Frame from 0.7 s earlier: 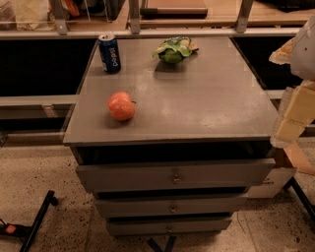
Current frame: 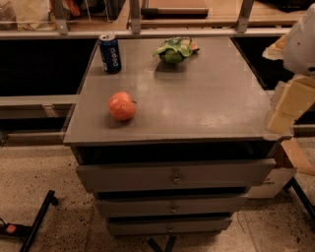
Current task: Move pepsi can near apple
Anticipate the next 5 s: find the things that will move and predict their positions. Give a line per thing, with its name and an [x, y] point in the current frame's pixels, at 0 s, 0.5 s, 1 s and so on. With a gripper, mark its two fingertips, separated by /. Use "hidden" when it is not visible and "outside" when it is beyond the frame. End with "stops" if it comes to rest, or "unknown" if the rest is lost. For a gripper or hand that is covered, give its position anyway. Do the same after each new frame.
robot gripper: [269, 137]/[263, 55] [238, 110]/[240, 41] [214, 90]/[222, 31] [188, 77]/[204, 23] [156, 73]/[181, 19] [153, 72]/[177, 22] [142, 69]/[166, 24] [126, 66]/[152, 26] [109, 66]/[134, 30] [99, 66]/[124, 33] [97, 63]/[119, 35]

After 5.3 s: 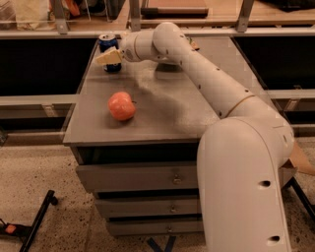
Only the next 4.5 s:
blue pepsi can: [110, 54] [112, 51] [115, 51] [118, 53] [119, 60] [120, 67] [121, 71] [121, 74] [122, 77] [122, 77]
robot gripper: [96, 61]/[115, 36] [100, 53]/[109, 42] [103, 52]/[112, 40] [105, 54]/[115, 41] [107, 62]/[116, 47] [109, 70]/[118, 52] [110, 76]/[119, 55] [110, 82]/[120, 55] [110, 87]/[121, 56] [107, 78]/[120, 40]

